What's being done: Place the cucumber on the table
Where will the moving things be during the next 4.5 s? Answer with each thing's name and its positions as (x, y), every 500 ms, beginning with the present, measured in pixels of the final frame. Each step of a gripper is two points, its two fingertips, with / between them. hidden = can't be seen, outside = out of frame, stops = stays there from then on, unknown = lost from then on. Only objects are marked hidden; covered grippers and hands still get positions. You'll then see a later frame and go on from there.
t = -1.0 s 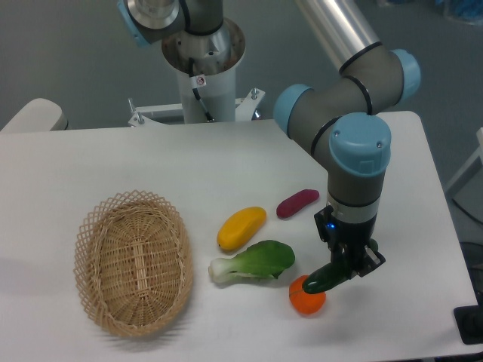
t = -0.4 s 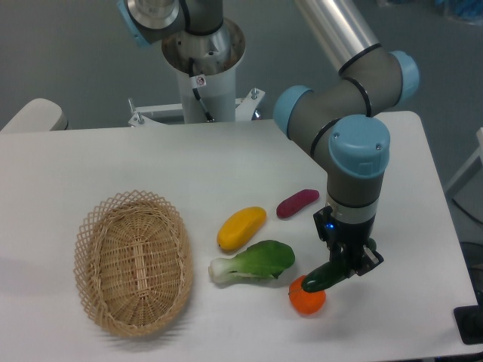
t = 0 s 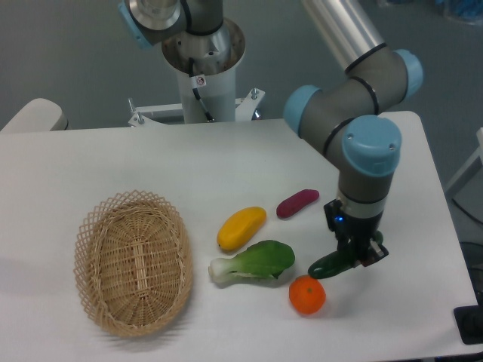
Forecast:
dark green cucumber: (345, 258) (365, 246) (360, 240) (359, 238) (358, 238) (355, 237) (351, 238) (349, 241) (356, 244) (357, 241)
gripper: (352, 259)/(345, 250) (378, 247)/(372, 238) (369, 243)/(364, 234) (368, 239)/(361, 231) (367, 239)/(361, 231) (364, 240)/(356, 232) (363, 241)/(349, 226) (381, 250)/(352, 220) (378, 267)/(342, 238) (405, 256)/(363, 225)

